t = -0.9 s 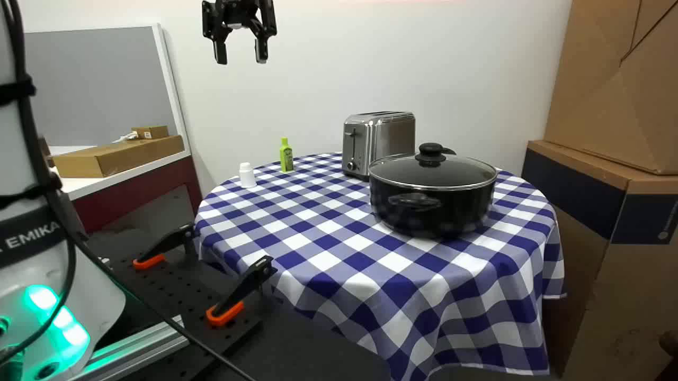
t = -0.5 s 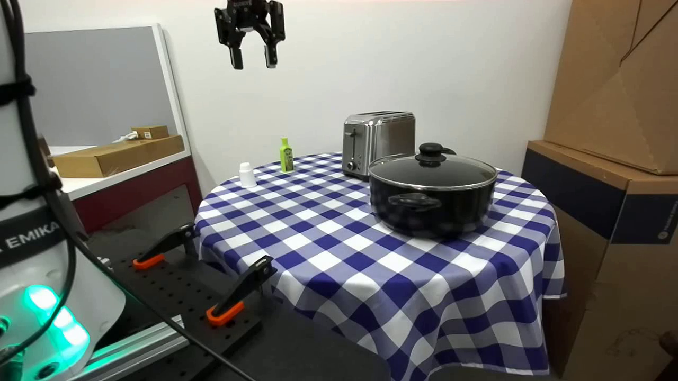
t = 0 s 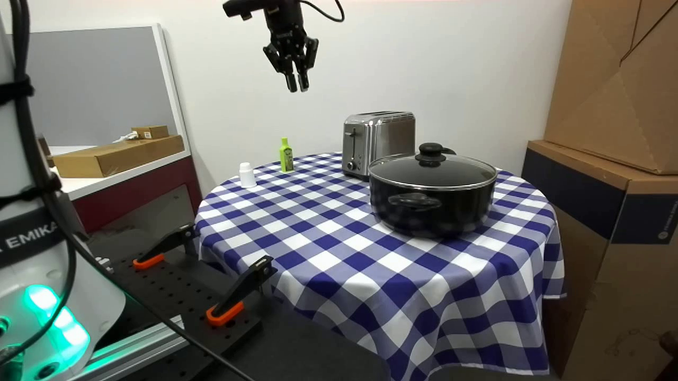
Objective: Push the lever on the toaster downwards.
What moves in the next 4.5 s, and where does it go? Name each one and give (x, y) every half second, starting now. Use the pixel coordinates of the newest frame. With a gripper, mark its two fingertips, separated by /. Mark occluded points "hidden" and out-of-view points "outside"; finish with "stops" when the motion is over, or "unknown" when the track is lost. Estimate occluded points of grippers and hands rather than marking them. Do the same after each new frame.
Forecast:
toaster lever: (350, 133) (350, 133) (350, 133) (350, 139) (351, 150) (351, 157) stops
gripper: (306, 91)/(295, 92) (328, 112)/(328, 112) (347, 126)/(346, 126) (354, 135)/(354, 135) (355, 148)/(354, 148) (355, 154)/(354, 155) (348, 156)/(347, 156) (331, 155)/(331, 155) (310, 135)/(302, 133) (307, 113)/(284, 110)

